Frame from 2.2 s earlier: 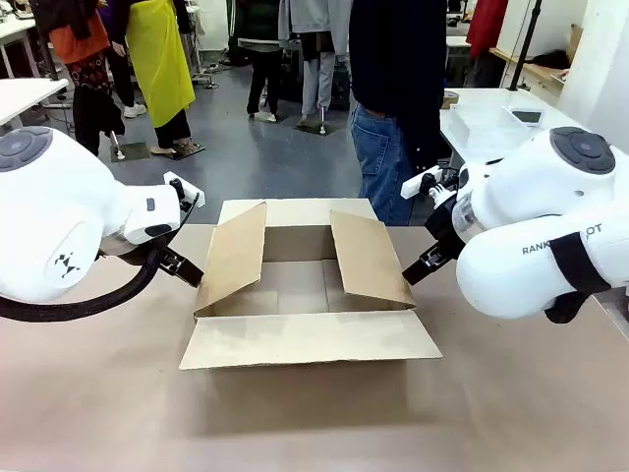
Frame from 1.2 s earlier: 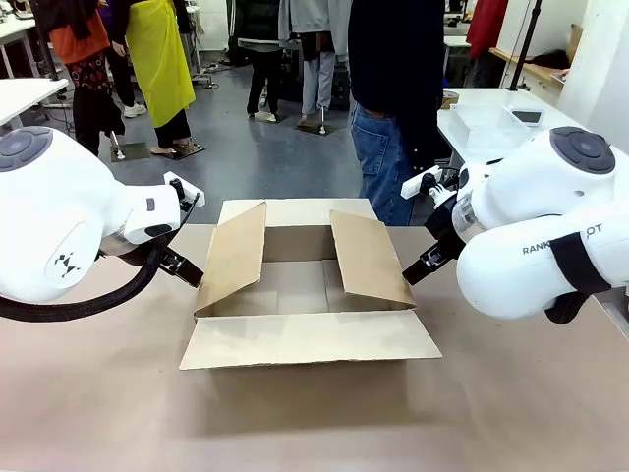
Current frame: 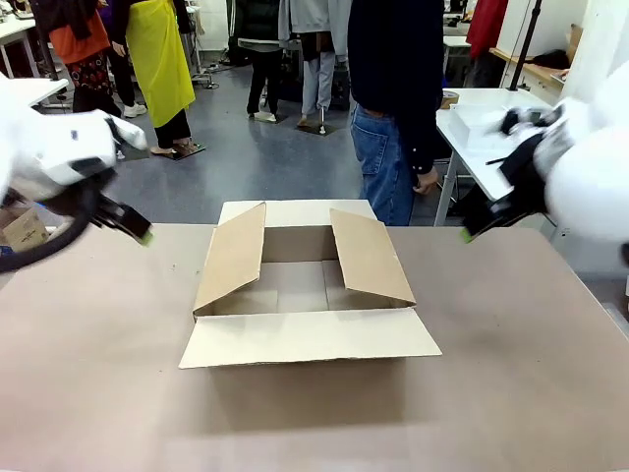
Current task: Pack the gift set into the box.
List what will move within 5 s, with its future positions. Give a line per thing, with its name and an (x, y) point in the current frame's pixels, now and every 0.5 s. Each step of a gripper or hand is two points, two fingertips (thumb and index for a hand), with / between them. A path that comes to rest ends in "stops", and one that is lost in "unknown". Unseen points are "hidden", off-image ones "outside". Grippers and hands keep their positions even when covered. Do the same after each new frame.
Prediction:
white digital clock: (525, 117) (525, 117) (525, 117) (527, 106) (510, 97) (478, 112) (475, 118) stops
hand on the right: outside outside (456, 100)/(469, 99) (520, 98)/(538, 93) (512, 97)/(529, 84) (478, 110)/(492, 99) (493, 111)/(508, 105) (526, 108)/(540, 107) (514, 101)/(527, 97) (503, 102)/(515, 99) (531, 105)/(544, 101)
robot's left gripper: (143, 237)/(102, 219) (42, 169)/(18, 198) outside outside outside (107, 191)/(78, 236) (94, 183)/(68, 230) (172, 179)/(134, 213) (272, 219)/(219, 234) (274, 244)/(220, 250) (285, 233)/(235, 236)
robot's right gripper: (509, 220)/(468, 231) (584, 189)/(559, 154) outside outside outside (472, 225)/(435, 203) (465, 233)/(427, 216) stops

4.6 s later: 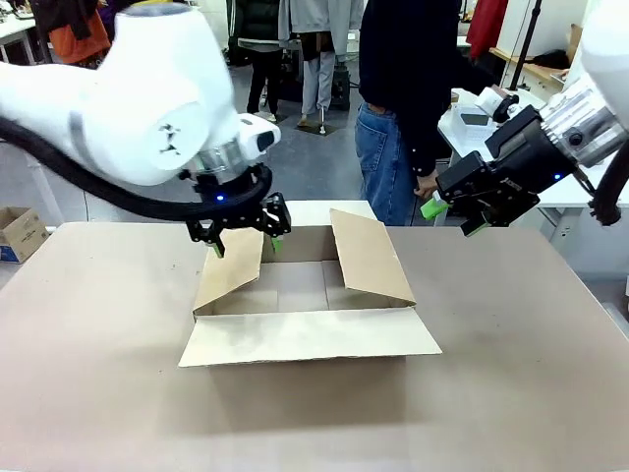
hand on the left: (432, 189)/(417, 193) (426, 191)/(407, 195) (429, 190)/(411, 194) (432, 189)/(415, 194) (431, 189)/(415, 194) (426, 190)/(408, 194) (418, 192)/(399, 195) outside outside outside outside
hand on the right: (502, 102)/(515, 100) (539, 106)/(551, 101) (515, 108)/(530, 105) (492, 111)/(509, 108) (481, 116)/(498, 114) (489, 126)/(501, 123) (491, 133)/(503, 130) outside outside outside (468, 89)/(479, 86)
robot's left gripper: (278, 249)/(225, 253) (282, 233)/(232, 234) (274, 243)/(224, 242) (259, 233)/(208, 230) (225, 206)/(171, 208) (178, 203)/(123, 212) (161, 242)/(110, 259) stops
robot's right gripper: (463, 232)/(425, 214) (463, 232)/(425, 214) (462, 232)/(425, 214) (462, 232)/(425, 214) (462, 232)/(425, 214) (462, 232)/(425, 214) (462, 232)/(425, 214) (462, 232)/(425, 214) (363, 242)/(313, 248) (372, 244)/(321, 256) (370, 252)/(323, 259)

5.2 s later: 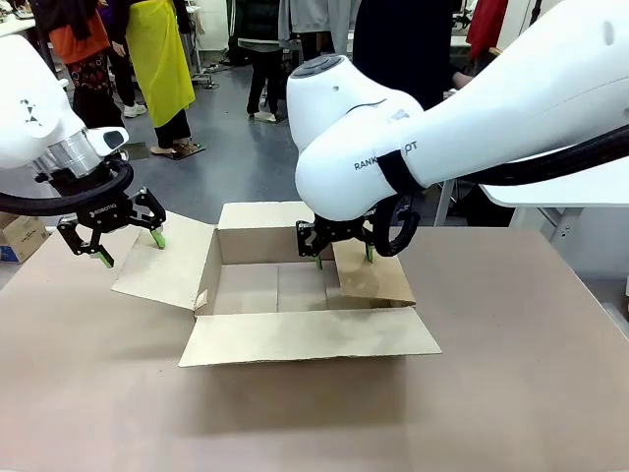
white plastic basket: hidden hidden hidden hidden (475, 100) (432, 120) (395, 133) (376, 128) (341, 130) (307, 209) (301, 239)
grey pencil case: hidden hidden hidden hidden (465, 98) (419, 115) (383, 127) (366, 121) (331, 120) (293, 202) (285, 235)
white digital clock: hidden hidden hidden hidden (486, 95) (447, 113) (420, 127) (407, 124) (382, 130) (353, 204) (347, 233)
hand on the left: outside outside outside (458, 87)/(459, 102) (438, 86)/(451, 101) (382, 102)/(387, 118) (344, 116)/(340, 136) (325, 106)/(317, 128) (293, 97)/(270, 107) (240, 176)/(220, 185) outside
hand on the right: (468, 89)/(479, 86) outside outside (456, 72)/(469, 75) (483, 79)/(492, 83) (457, 98)/(467, 106) (435, 112)/(442, 124) (426, 111)/(435, 120) (412, 112)/(418, 133) (385, 174)/(394, 202) (378, 193)/(388, 217)
robot's right gripper: (369, 257)/(322, 264) (388, 248)/(342, 257) (421, 222)/(371, 230) (475, 221)/(421, 218) (498, 265)/(448, 252) (500, 254)/(448, 243) stops

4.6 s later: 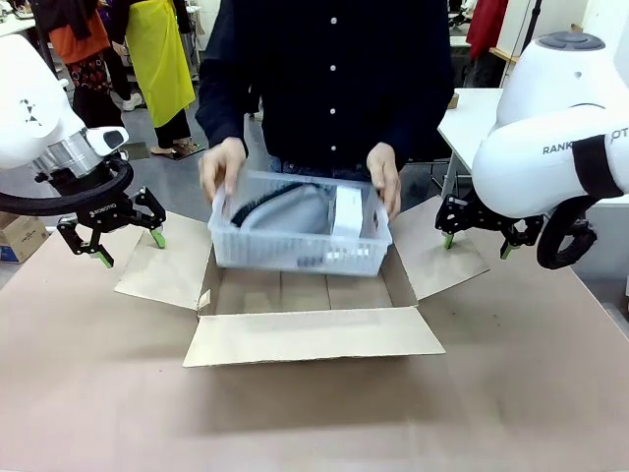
white plastic basket: (300, 225) (301, 243) (303, 261) (305, 278) (305, 278) (305, 278) (305, 278) (305, 278) (305, 278) hidden hidden
grey pencil case: (285, 218) (285, 239) (286, 260) (286, 281) (286, 281) (286, 281) (286, 281) (286, 281) (286, 281) hidden hidden
white digital clock: (347, 218) (347, 237) (346, 256) (346, 274) (346, 274) (346, 274) (346, 274) hidden hidden hidden hidden
hand on the left: (230, 192)/(210, 201) outside outside outside outside outside (190, 203)/(202, 218) (192, 224)/(204, 237) (230, 259)/(224, 266) (218, 273)/(220, 282) (224, 264)/(212, 284)
hand on the right: (379, 187)/(389, 215) (378, 195)/(388, 217) (377, 203)/(387, 219) (375, 211)/(385, 220) (377, 213)/(388, 221) (376, 213)/(388, 221) (415, 188)/(405, 206) (410, 197)/(401, 216) (371, 228)/(372, 235) (366, 229)/(340, 227) (352, 233)/(342, 232)
robot's left gripper: (160, 245)/(111, 263) (160, 245)/(111, 263) (160, 245)/(111, 263) (160, 245)/(111, 263) (77, 186)/(55, 231) (24, 171)/(27, 229) stops
robot's right gripper: (501, 254)/(450, 243) (501, 254)/(450, 243) (501, 254)/(450, 243) (501, 254)/(450, 243) (534, 238)/(495, 200) (555, 254)/(531, 202) (551, 245)/(524, 194) stops

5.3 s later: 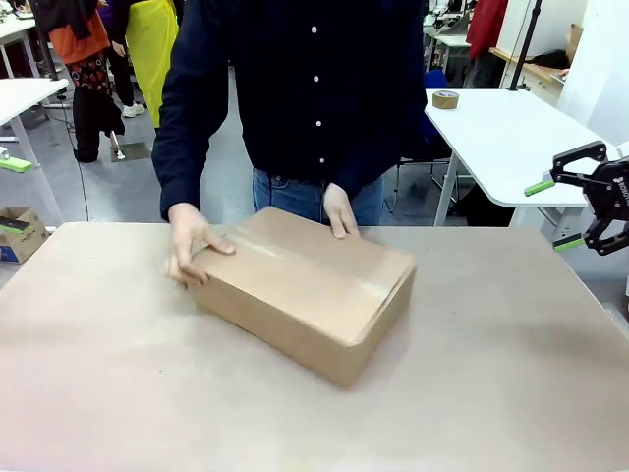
hand on the left: (234, 250)/(206, 279) (272, 221)/(224, 218) (277, 222)/(240, 242) stops
hand on the right: (340, 236)/(357, 241) (362, 270)/(379, 294) (355, 247)/(374, 272) (352, 227)/(371, 253) stops
robot's left gripper: (24, 171)/(23, 227) (24, 171)/(23, 227) (33, 173)/(35, 228) (158, 247)/(177, 269) (168, 242)/(189, 260) (193, 232)/(217, 220) (199, 237)/(222, 223) (230, 276)/(249, 241) (240, 269)/(256, 235) (254, 279)/(267, 246) (262, 290)/(272, 257)
robot's right gripper: (553, 245)/(526, 194) (553, 245)/(526, 194) (541, 242)/(513, 194) (374, 246)/(340, 223) (349, 247)/(322, 233) (341, 254)/(319, 246) (341, 254)/(319, 246) (342, 232)/(326, 237) (345, 207)/(339, 229) (338, 255)/(338, 283) (328, 258)/(330, 284)

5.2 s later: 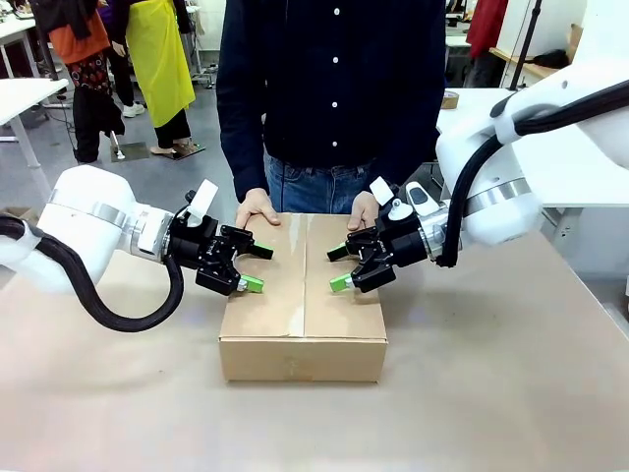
brown tape roll: (445, 99) (445, 99) (445, 99) (445, 99) (445, 99) (424, 94) (393, 96) (348, 123) (346, 136) (341, 147) (327, 157)
hand on the left: (278, 222)/(240, 243) (277, 222)/(240, 242) (313, 206)/(303, 213) outside (366, 199)/(345, 205) (399, 128)/(388, 139) (406, 80)/(404, 95) (338, 117)/(338, 130) (315, 112)/(315, 123) (302, 145)/(299, 156) (309, 243)/(292, 256)
hand on the right: (352, 228)/(371, 253) (352, 227)/(371, 251) (352, 199)/(332, 206) (403, 175)/(410, 178) (433, 99)/(443, 92) (424, 89)/(426, 95) (402, 83)/(400, 100) (348, 95)/(355, 115) (342, 109)/(347, 125) (339, 121)/(346, 141) (317, 138)/(331, 154)

